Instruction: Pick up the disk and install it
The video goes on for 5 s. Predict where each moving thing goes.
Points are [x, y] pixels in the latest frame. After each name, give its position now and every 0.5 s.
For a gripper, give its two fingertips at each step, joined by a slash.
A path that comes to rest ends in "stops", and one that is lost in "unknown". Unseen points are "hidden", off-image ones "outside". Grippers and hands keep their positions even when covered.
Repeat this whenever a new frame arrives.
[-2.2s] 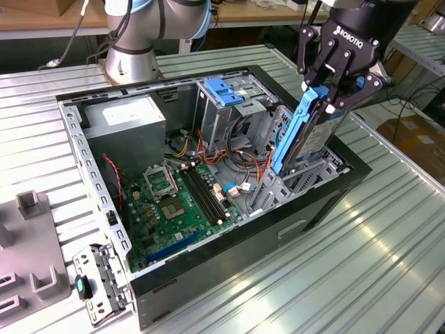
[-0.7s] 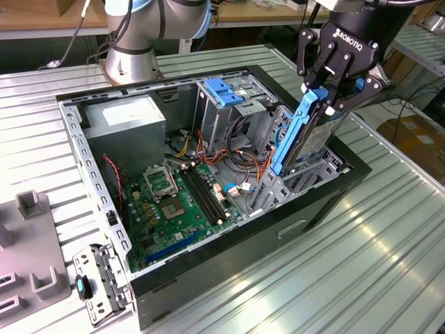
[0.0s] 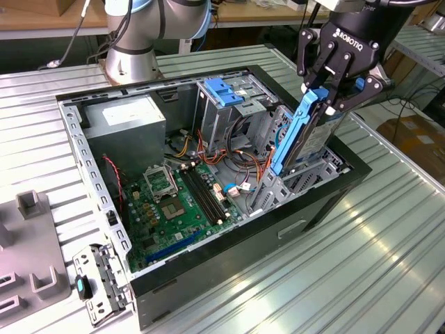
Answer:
hard disk in blue caddy: [315, 127] [314, 128] [314, 129] [314, 131] [313, 133] [312, 135] [312, 137] [311, 139] [310, 140] [310, 142] [309, 143]
gripper: [306, 110]/[319, 122] [305, 112]/[318, 123] [305, 113]/[318, 125] [305, 114]/[318, 126] [304, 116]/[317, 128] [303, 118]/[315, 130] [302, 120]/[315, 132] [302, 122]/[314, 134] [301, 124]/[313, 136] [300, 126]/[312, 138] [299, 128]/[311, 140]

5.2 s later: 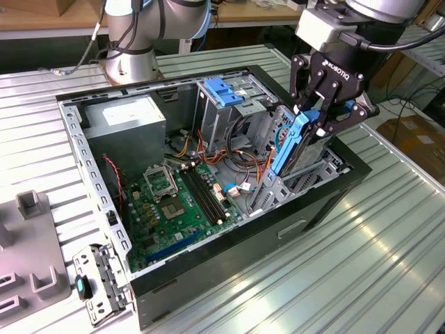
hard disk in blue caddy: [309, 144] [307, 147] [306, 150] [305, 152] [305, 152] [305, 152] [304, 153] [304, 154] [295, 168] [287, 182] [287, 182]
gripper: [299, 129]/[310, 141] [297, 132]/[309, 144] [295, 135]/[307, 147] [294, 138]/[305, 150] [294, 138]/[305, 150] [294, 139]/[305, 150] [293, 139]/[305, 150] [292, 142]/[303, 153] [291, 140]/[305, 155] [291, 146]/[301, 156] [295, 154]/[296, 155]

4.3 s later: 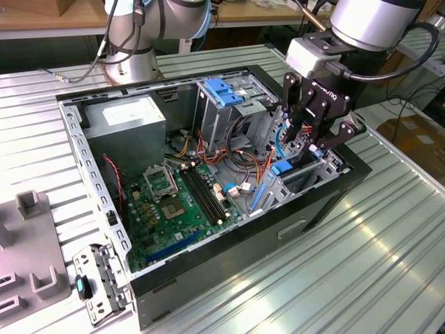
gripper: [290, 141]/[304, 156] [293, 151]/[298, 156] [295, 154]/[296, 155] [295, 155]/[295, 155] [295, 155]/[295, 155] [296, 154]/[296, 155] [301, 152]/[301, 153] [308, 149]/[308, 150] [310, 148]/[310, 148] [313, 143]/[314, 143] [315, 142]/[316, 142]

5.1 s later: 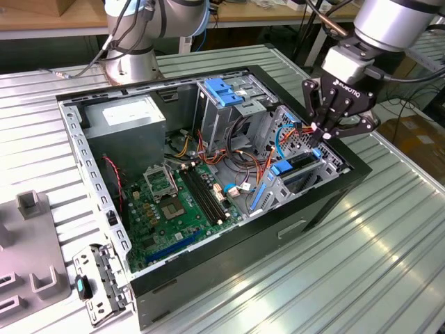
gripper: [316, 142]/[316, 142] [320, 140]/[320, 140] [324, 138]/[325, 138] [328, 136]/[328, 136] [331, 134]/[331, 134] [332, 133]/[332, 133] [332, 133]/[333, 133] [332, 130]/[332, 131] [327, 126]/[328, 126] [324, 125]/[331, 128] [324, 125]/[331, 128]

